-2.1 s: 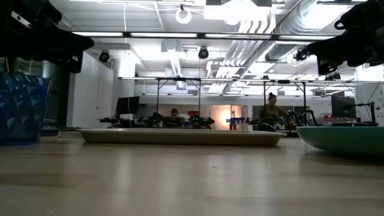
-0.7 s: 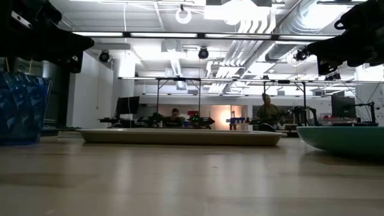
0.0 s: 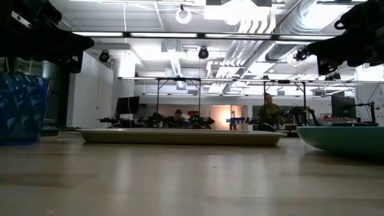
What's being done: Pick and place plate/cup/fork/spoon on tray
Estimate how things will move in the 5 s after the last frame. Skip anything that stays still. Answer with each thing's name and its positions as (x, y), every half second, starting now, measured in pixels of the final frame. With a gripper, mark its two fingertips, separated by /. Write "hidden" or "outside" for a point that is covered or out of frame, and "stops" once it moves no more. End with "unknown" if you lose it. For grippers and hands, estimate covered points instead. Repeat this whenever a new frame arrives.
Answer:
beige tray: (181, 137) (181, 137) (181, 137) (181, 137) (181, 137) (181, 137) (181, 137) (181, 137) (183, 138) (184, 139) (190, 140)
teal plate: (365, 142) (365, 142) (365, 142) (365, 142) (365, 142) (365, 142) (365, 142) (365, 142) (367, 140) (369, 139) (372, 132)
robot's left gripper: (91, 42)/(91, 41) (91, 42)/(91, 42) (91, 42)/(91, 42) (91, 42)/(91, 41) (92, 20)/(92, 19) (118, 63)/(120, 62) (109, 107)/(118, 106) (107, 127)/(118, 127) (112, 133)/(119, 133) (117, 134)/(117, 134) (114, 135)/(115, 135)

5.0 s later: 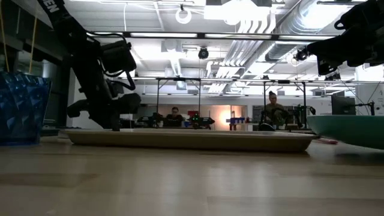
beige tray: (190, 140) (188, 140) (192, 140) (202, 140) stops
robot's left gripper: (114, 135)/(115, 135) (114, 131)/(116, 131) (115, 132)/(124, 131) (116, 120)/(125, 120) (112, 128)/(112, 128) (109, 132)/(109, 132) (118, 117)/(118, 117) (163, 26)/(163, 26) outside outside outside
robot's right gripper: (308, 49)/(308, 49) (308, 49)/(308, 49) (308, 49)/(308, 49) (308, 49)/(308, 49) (308, 49)/(308, 49) (308, 49)/(308, 49) (308, 49)/(308, 49) (308, 49)/(308, 49) (307, 4)/(307, 4) (296, 64)/(297, 70) (340, 108)/(337, 107)

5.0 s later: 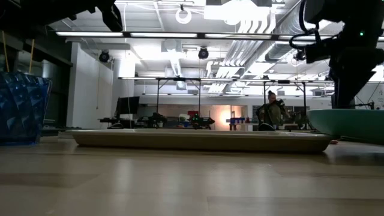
beige tray: (202, 140) (202, 140) (191, 140) (183, 139) stops
teal plate: (372, 126) (372, 126) (363, 125) (342, 115) (241, 28) (182, 103) (186, 123) (185, 126) (184, 129) (187, 129) (188, 129)
robot's right gripper: (340, 108)/(337, 107) (350, 128)/(344, 125) (355, 133)/(355, 132) (351, 112)/(351, 112) (259, 47)/(259, 47) (220, 100)/(220, 100) (225, 120)/(225, 120) (222, 130)/(222, 130) (221, 129)/(226, 130) (246, 100)/(253, 99) (264, 115)/(265, 116)

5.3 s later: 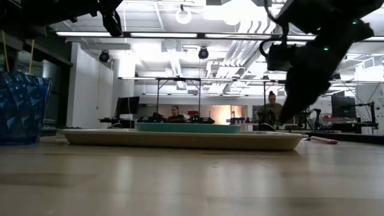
beige tray: (183, 139) (185, 139) (199, 140) (208, 140) stops
teal plate: (188, 129) (189, 129) (200, 129) (207, 130) stops
pink-handled fork: (317, 139) (317, 139) (317, 139) (317, 139) (317, 139) (317, 139) (315, 139) (298, 129) (265, 105) (231, 82) (211, 71)
robot's left gripper: outside outside outside outside outside outside outside outside outside (152, 15)/(150, 2) (160, 43)/(165, 25)
robot's right gripper: (280, 122)/(280, 122) (292, 136)/(292, 136) (314, 136)/(314, 136) (294, 107)/(294, 107) (303, 108)/(307, 108) (298, 127)/(315, 126) (307, 140)/(320, 138) (308, 140)/(310, 139) (285, 110)/(285, 110) (226, 75)/(227, 75) (190, 64)/(191, 64)

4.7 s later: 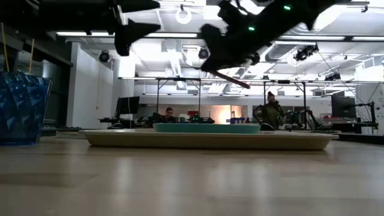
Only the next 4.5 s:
pink-handled fork: (217, 73) (208, 69) (198, 66) (192, 64) (189, 71) (161, 72) (125, 93) (135, 113) (136, 126) (136, 131)
robot's left gripper: (160, 25)/(160, 7) (160, 50)/(166, 33) (165, 63)/(172, 45) (171, 65)/(178, 51) (173, 60)/(174, 59) (160, 53)/(160, 53) (124, 76)/(124, 76) (149, 105)/(149, 105) (153, 128)/(153, 128) (157, 127)/(157, 127)
robot's right gripper: (204, 69)/(205, 69) (186, 59)/(187, 59) (183, 61)/(183, 61) (182, 61)/(183, 61) (181, 62)/(183, 62) (201, 62)/(213, 59) (258, 68)/(268, 63) (260, 79)/(269, 75) (258, 78)/(268, 74) (257, 78)/(267, 74)

